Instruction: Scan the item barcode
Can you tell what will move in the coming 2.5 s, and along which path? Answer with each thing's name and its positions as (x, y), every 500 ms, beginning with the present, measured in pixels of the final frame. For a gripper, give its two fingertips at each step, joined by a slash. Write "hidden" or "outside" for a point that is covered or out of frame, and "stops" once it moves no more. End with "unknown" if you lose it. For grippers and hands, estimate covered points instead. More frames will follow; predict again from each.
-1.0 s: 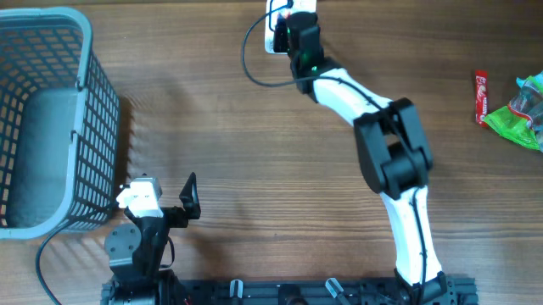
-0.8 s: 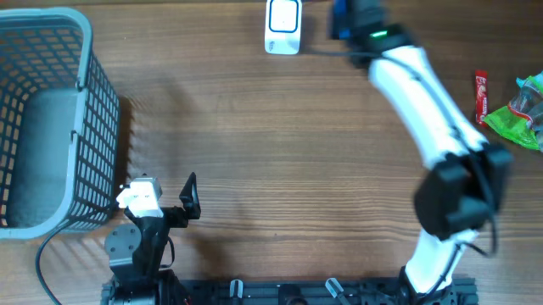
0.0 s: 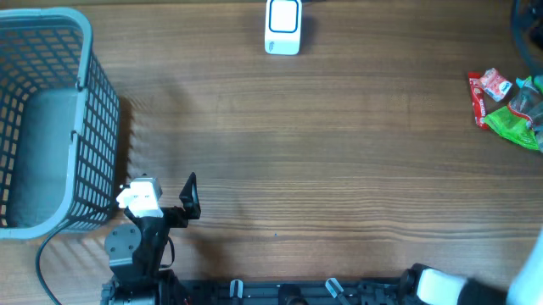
robot's left gripper: (149, 175)/(191, 175) (149, 175)/(191, 175) (149, 175)/(191, 175) (149, 175)/(191, 175) (149, 175)/(191, 175) (156, 159)/(200, 165)
robot's right gripper: outside (498, 161)/outside (419, 165)/(486, 149) (399, 154)/(443, 155) stops

